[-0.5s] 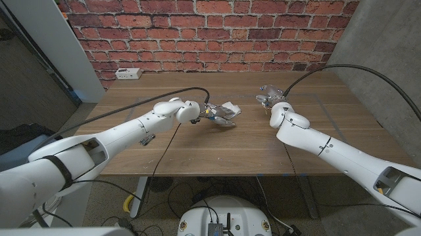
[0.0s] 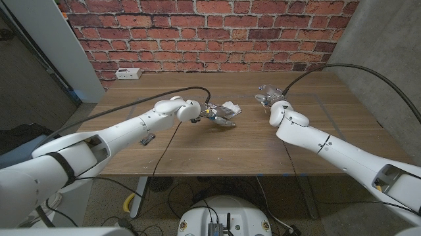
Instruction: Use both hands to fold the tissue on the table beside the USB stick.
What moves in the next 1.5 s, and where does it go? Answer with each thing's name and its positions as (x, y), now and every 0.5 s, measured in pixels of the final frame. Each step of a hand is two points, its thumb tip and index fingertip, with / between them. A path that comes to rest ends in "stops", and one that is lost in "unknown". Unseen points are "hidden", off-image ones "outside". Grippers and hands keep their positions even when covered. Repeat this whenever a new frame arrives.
left robot hand: (235, 125)/(235, 113) (236, 117)/(237, 109) (235, 101)/(232, 88) (228, 91)/(225, 81)

